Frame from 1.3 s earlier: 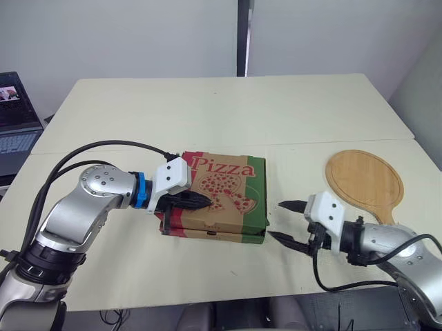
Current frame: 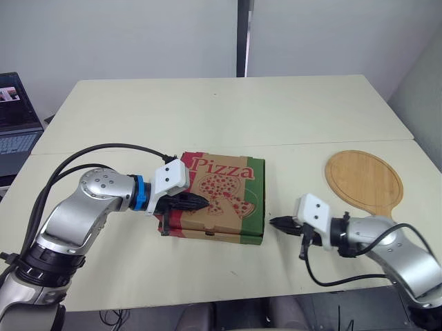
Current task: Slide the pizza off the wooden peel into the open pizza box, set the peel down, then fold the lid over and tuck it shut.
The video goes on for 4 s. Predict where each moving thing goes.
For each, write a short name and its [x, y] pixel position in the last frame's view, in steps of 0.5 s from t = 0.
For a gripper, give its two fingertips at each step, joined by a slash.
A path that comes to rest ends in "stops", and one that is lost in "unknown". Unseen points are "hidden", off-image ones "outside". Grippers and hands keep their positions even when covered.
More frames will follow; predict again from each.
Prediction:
left gripper: [209, 204]/[209, 201] [204, 201]/[204, 198] [188, 201]/[187, 199] [153, 208]/[153, 205] [168, 208]/[167, 205] [176, 209]/[175, 206] [185, 210]/[184, 207] [160, 189]/[158, 186] [174, 210]/[172, 208]
right gripper: [269, 222]/[269, 220] [240, 213]/[240, 211] [222, 208]/[222, 206] [220, 209]/[220, 207] [220, 212]/[220, 210] [223, 214]/[223, 212] [227, 216]/[227, 214] [271, 179]/[272, 177] [269, 194]/[270, 192]

